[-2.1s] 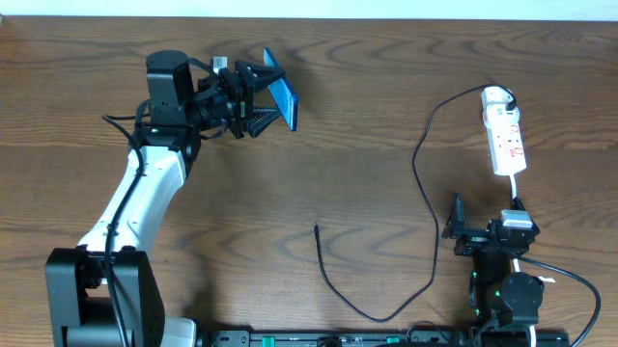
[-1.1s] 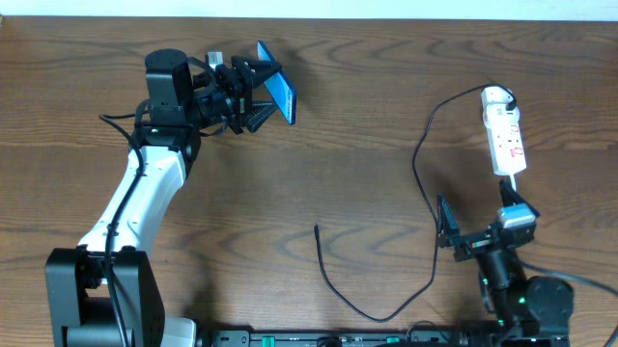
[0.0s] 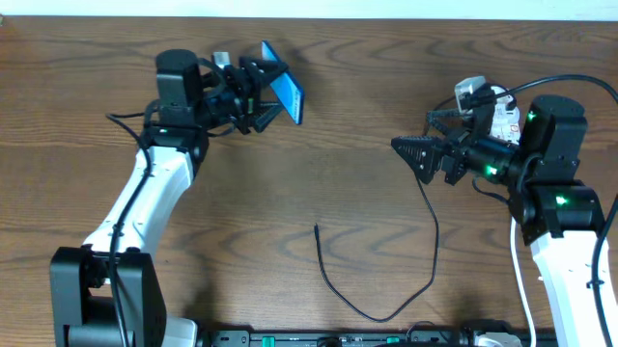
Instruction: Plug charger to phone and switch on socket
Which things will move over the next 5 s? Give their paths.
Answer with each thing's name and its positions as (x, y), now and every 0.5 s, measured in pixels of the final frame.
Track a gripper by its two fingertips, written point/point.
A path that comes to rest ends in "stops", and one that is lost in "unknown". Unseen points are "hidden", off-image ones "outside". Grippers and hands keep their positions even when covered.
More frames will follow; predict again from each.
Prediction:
blue-screen smartphone: (283, 83) (310, 90) (318, 92) (321, 93) (330, 95) (337, 99) (345, 103) stops
robot's left gripper: (284, 98)/(288, 68) (307, 104)/(314, 75) (318, 108)/(326, 79) (318, 108)/(324, 77) (331, 115)/(339, 84) (336, 118)/(344, 87) (343, 122)/(351, 91) (345, 123)/(354, 92) (345, 123)/(354, 92) (344, 123)/(353, 92) (344, 126)/(355, 87)
robot's right gripper: (391, 143)/(422, 118) (374, 145)/(409, 126) (340, 145)/(375, 125) (327, 135)/(363, 120) (325, 130)/(363, 116) (329, 124)/(367, 114) (332, 123)/(363, 116) (338, 121)/(357, 117) (343, 120)/(353, 118) (348, 119)/(348, 119) (348, 120)/(348, 120)

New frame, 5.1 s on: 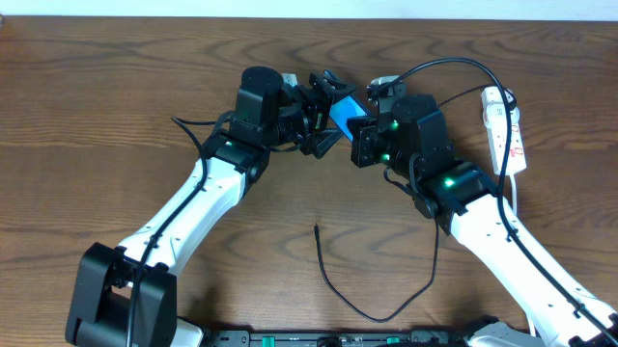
blue-screen smartphone: (347, 108) (356, 101) (384, 91) (373, 89) (354, 81) (331, 82) (322, 89) (319, 92) stops
robot's left gripper: (344, 126)/(355, 87) (344, 126)/(356, 87) (331, 120)/(341, 81) (315, 109)/(321, 70) (317, 96)/(320, 56) (315, 94)/(316, 51) (314, 92)/(314, 50) (315, 87)/(315, 56) (314, 77)/(314, 65) (314, 72)/(314, 70) (314, 72)/(314, 71)
robot's right gripper: (348, 121)/(348, 121) (358, 114)/(358, 114) (391, 100)/(391, 100) (378, 95)/(378, 95) (359, 85)/(359, 85) (331, 95)/(331, 95) (323, 99)/(323, 99) (317, 102)/(317, 102) (315, 103)/(315, 103) stops

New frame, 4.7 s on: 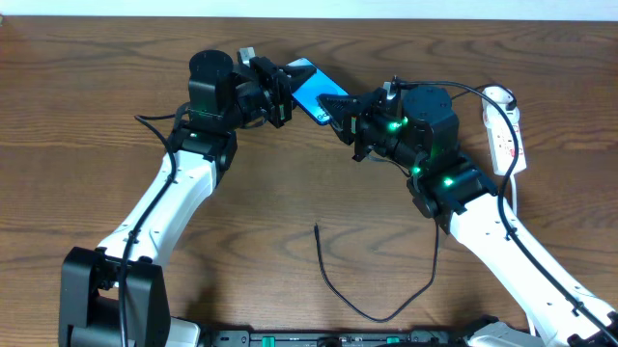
blue-screen smartphone: (317, 92) (319, 92) (287, 84) (227, 85) (186, 97) (177, 100) stops
robot's left gripper: (314, 71)/(314, 70) (314, 73)/(314, 71) (288, 64)/(288, 62) (223, 62)/(223, 60) (187, 72)/(187, 71) (178, 73)/(178, 73) stops
robot's right gripper: (315, 103)/(315, 103) (313, 83)/(316, 120) (312, 80)/(318, 121) (316, 82)/(332, 111) (312, 103)/(339, 121) (295, 120)/(335, 131) (295, 169)/(341, 171) (273, 203)/(319, 196) (291, 208)/(337, 210) (293, 218)/(338, 222) (289, 235)/(334, 236)

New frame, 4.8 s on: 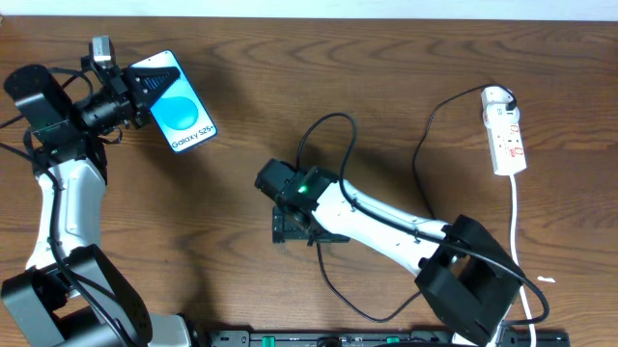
black charger cable: (408, 219) (408, 219) (408, 219) (408, 219) (408, 219) (408, 219) (408, 219) (408, 219) (407, 219) (404, 217) (393, 211)
robot's right gripper: (287, 231)/(333, 232) (295, 235)/(337, 237) (302, 236)/(328, 237) (305, 237)/(325, 238) (306, 237)/(326, 238) (306, 235)/(324, 236) (310, 233)/(323, 234) (314, 233)/(320, 234) (316, 235)/(319, 235) (317, 235)/(317, 235) (292, 224)/(292, 224)

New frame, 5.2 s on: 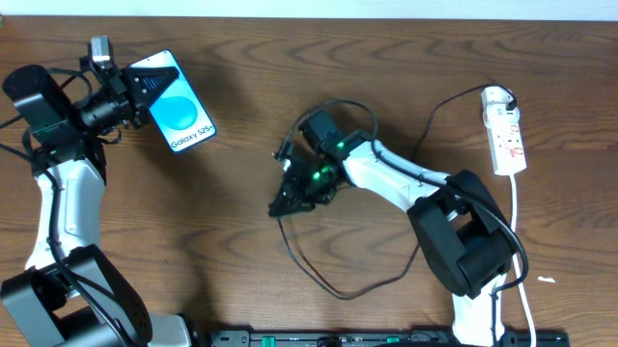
blue-screen smartphone: (173, 101) (168, 101) (176, 98) (190, 91) (194, 89) stops
black charger cable: (388, 208) (370, 196) (364, 188) (358, 180) (355, 175) stops
robot's left gripper: (176, 73)/(176, 72) (173, 72)/(173, 72) (185, 70)/(185, 69) (194, 61)/(194, 61) (201, 60)/(201, 60) stops
robot's right gripper: (273, 212)/(273, 212) (251, 199)/(251, 199) (243, 190)/(243, 190) (232, 175)/(232, 175) (227, 165)/(227, 165) (225, 161)/(225, 161) stops

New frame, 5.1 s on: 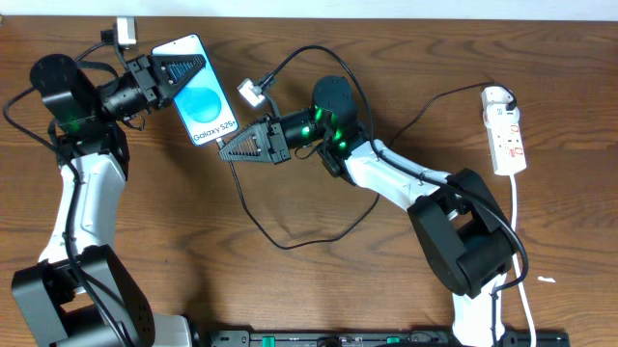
blue-screen smartphone: (195, 90) (195, 92) (195, 92) (197, 95) (195, 96) (183, 96) (180, 95) (182, 100) (188, 112) (200, 136) (205, 162)
black charger cable: (351, 173) (351, 173) (351, 173) (351, 174) (351, 174) (347, 172) (346, 172) (347, 173) (350, 178) (357, 188) (360, 197)
robot's left gripper: (204, 61)/(204, 61) (204, 63)/(204, 63) (205, 64)/(205, 63) (206, 66)/(206, 65) (207, 68)/(207, 68) (188, 66)/(188, 66) (188, 66)/(188, 66) (188, 66)/(188, 66) (194, 81)/(194, 81) (201, 108)/(201, 108) (200, 146)/(201, 145)
robot's right gripper: (222, 158)/(222, 158) (220, 159)/(220, 159) (220, 158)/(220, 158) (220, 156)/(220, 154) (222, 154)/(223, 141) (225, 153)/(229, 143) (246, 140)/(263, 141) (269, 145)/(299, 145) (289, 120)/(329, 114) (297, 116)/(340, 111) (298, 116)/(341, 111)

